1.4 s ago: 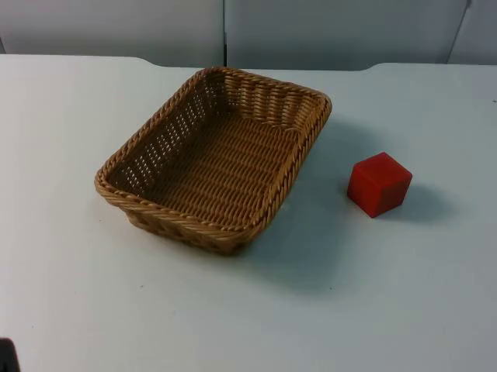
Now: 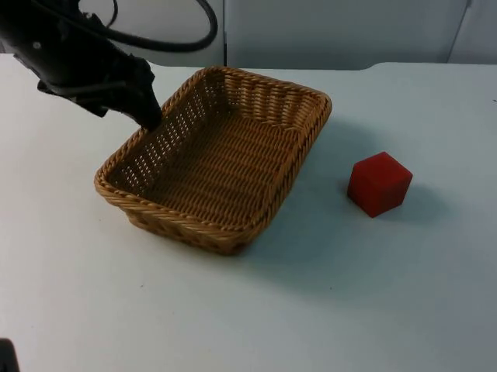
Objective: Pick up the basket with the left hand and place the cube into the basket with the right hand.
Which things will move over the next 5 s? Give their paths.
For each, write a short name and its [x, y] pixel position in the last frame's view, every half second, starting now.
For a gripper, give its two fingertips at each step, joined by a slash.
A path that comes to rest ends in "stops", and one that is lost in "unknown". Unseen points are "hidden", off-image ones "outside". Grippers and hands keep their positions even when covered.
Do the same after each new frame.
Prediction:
brown wicker basket: [215, 160] [207, 124] [200, 88] [194, 66] stops
red cube: [380, 184] [380, 184] [380, 184] [380, 184] [380, 184] [380, 184] [380, 184] [380, 184] [393, 163] [414, 131] hidden
left gripper: [153, 129]/[102, 115] [135, 104]/[95, 97] [118, 80]/[87, 79] [106, 65]/[82, 68] stops
right gripper: outside outside outside outside outside outside [406, 146]/[438, 137] [381, 178]/[412, 167] [371, 185]/[401, 171] [394, 146]/[423, 133] outside

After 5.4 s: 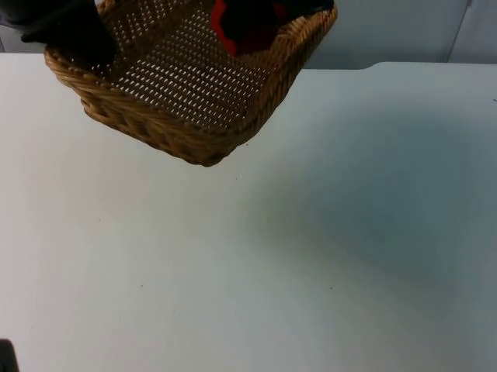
brown wicker basket: [193, 66] [190, 72] [190, 72] [190, 73] [190, 73] [190, 73] [188, 67] [201, 78] [210, 116] [209, 163] [209, 172]
red cube: [245, 22] [243, 65] [242, 64] [237, 71] [236, 73] [236, 71] [233, 66] [245, 76] [248, 115] [239, 164] [238, 174]
left gripper: [106, 64]/[81, 67] [104, 67]/[79, 71] [104, 67]/[79, 71] [104, 67]/[79, 71] [104, 67]/[79, 71] [104, 67]/[79, 70] [102, 62]/[78, 65] [119, 82]/[96, 85] [137, 108]/[105, 112] [146, 125]/[99, 132] outside
right gripper: [231, 37]/[276, 19] [220, 51]/[276, 40] [211, 46]/[270, 39] [190, 61]/[264, 48] outside outside outside outside outside outside outside

